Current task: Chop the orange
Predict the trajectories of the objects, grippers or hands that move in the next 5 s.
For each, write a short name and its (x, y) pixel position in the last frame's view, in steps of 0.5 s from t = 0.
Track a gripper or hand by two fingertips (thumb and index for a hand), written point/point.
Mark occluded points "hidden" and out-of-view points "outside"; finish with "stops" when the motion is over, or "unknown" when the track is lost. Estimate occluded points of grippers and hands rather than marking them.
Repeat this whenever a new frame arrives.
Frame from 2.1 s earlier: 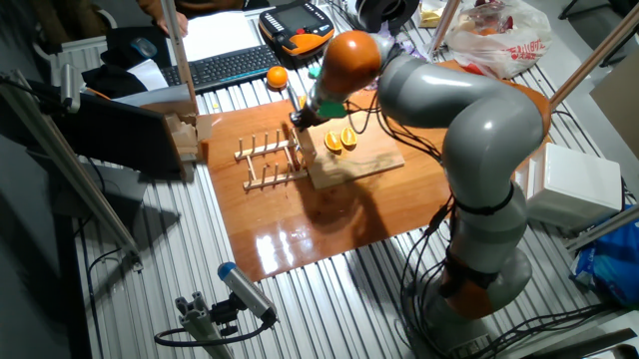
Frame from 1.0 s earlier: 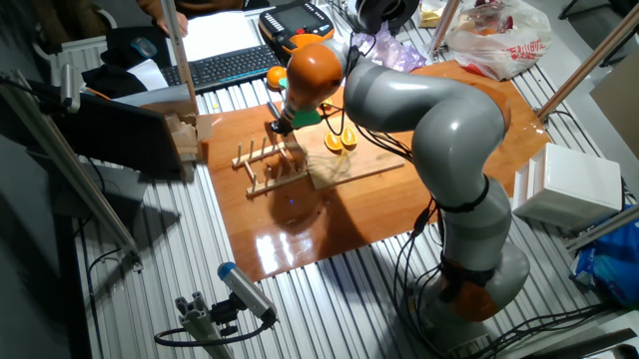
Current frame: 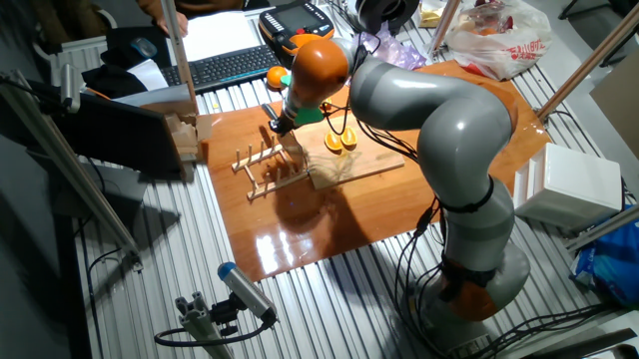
steel kitchen knife: (286, 137) (286, 137) (287, 138) (287, 142) (285, 141) (285, 144) (285, 149) stops
gripper: (280, 134)/(281, 134) (281, 133)/(281, 133) (281, 136)/(281, 136) (281, 140)/(281, 140) (280, 139)/(281, 139) (279, 140)/(280, 139) (280, 144)/(281, 144) stops

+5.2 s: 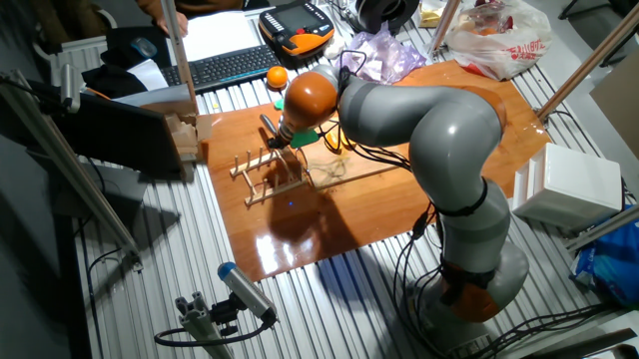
human hand: (186, 27)/(183, 37) (186, 27)/(183, 37) (186, 27)/(183, 37) (204, 57)/(200, 71) (222, 87)/(217, 106) (237, 118)/(232, 139) (242, 151)/(239, 164) (246, 62)/(241, 75) (254, 50)/(254, 62) (238, 50)/(237, 64) (234, 51)/(233, 65)
gripper: (279, 147)/(281, 146) (278, 147)/(281, 146) (279, 146)/(281, 145) (285, 136)/(287, 136) (299, 126)/(299, 126) (310, 122)/(310, 122) (317, 123)/(317, 123) (314, 125)/(314, 125) (313, 126)/(313, 126) stops

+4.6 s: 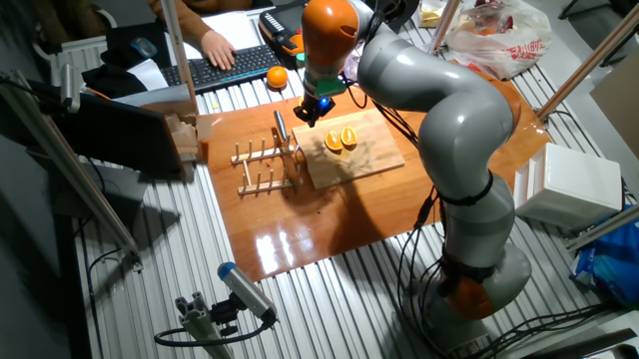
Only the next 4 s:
human hand: (234, 51)/(233, 65) (234, 52)/(233, 66) (251, 46)/(252, 61) (239, 34)/(239, 50) (212, 28)/(210, 43) (194, 27)/(191, 40) (183, 27)/(180, 38) stops

